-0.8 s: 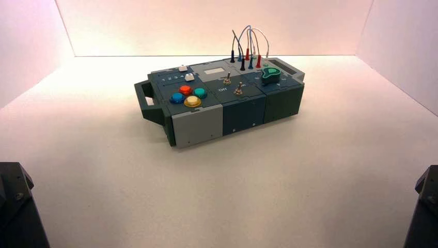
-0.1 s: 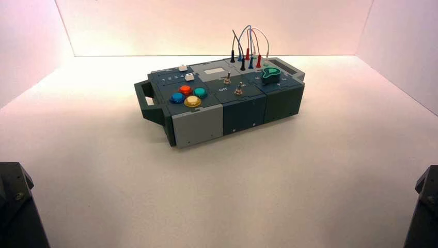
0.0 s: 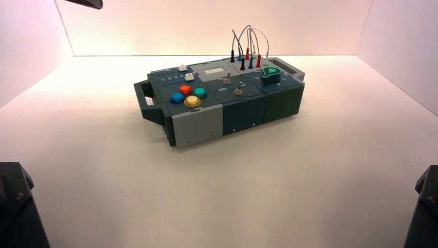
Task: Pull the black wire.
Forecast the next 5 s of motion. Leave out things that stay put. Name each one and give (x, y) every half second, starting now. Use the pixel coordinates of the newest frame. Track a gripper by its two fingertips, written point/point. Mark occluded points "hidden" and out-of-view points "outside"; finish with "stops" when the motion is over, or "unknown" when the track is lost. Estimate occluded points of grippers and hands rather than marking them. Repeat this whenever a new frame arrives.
robot's left gripper: (97, 3)/(97, 3) (121, 5)/(121, 5) (142, 1)/(142, 1) (154, 6)/(154, 6) (170, 8)/(170, 8) (179, 10)/(179, 10) (185, 12)/(185, 12) (186, 12)/(186, 12) (185, 13)/(185, 13) (182, 12)/(182, 12) (181, 12)/(181, 12)
robot's right gripper: outside outside outside (327, 3)/(327, 3) (299, 16)/(299, 16) (264, 33)/(281, 31) (250, 41)/(268, 39) (236, 57)/(266, 52) (234, 59)/(261, 54) (233, 62)/(257, 56) (237, 64)/(255, 59)

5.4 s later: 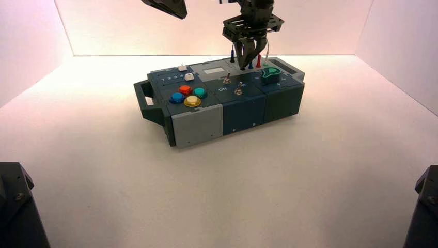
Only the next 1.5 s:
robot's right gripper: (245, 64)/(249, 63) (247, 62)/(251, 60) (249, 52)/(258, 50) (244, 47)/(267, 43)

